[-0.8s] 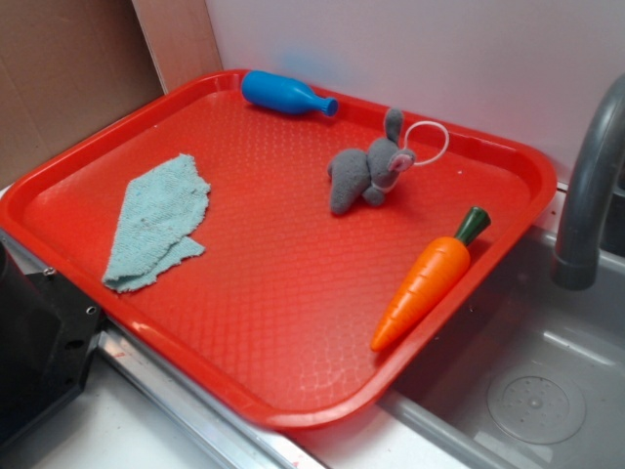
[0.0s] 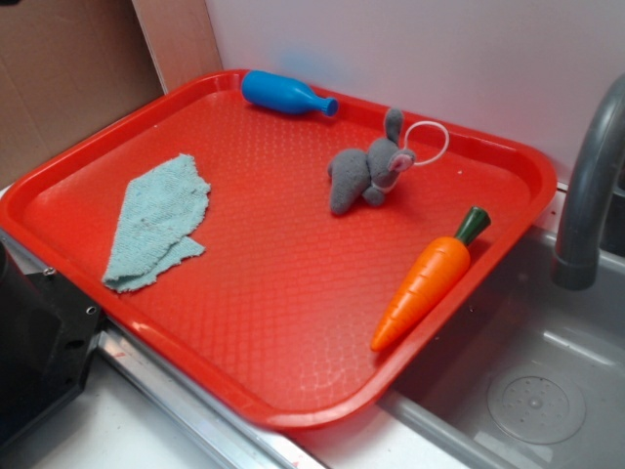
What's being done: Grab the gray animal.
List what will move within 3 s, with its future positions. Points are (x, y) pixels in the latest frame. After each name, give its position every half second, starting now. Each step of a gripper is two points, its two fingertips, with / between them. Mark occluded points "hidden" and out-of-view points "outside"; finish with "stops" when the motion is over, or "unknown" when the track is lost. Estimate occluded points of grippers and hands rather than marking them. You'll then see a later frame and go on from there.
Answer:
gray plush rabbit: (369, 170) (369, 170) (369, 170) (369, 170) (375, 166) (382, 160) (387, 157)
robot's right gripper: outside outside/(59, 1) (155, 52)/(191, 57) (294, 108)/(326, 141) (341, 151)/(374, 189) (374, 165)/(399, 193) (311, 148)/(340, 167)

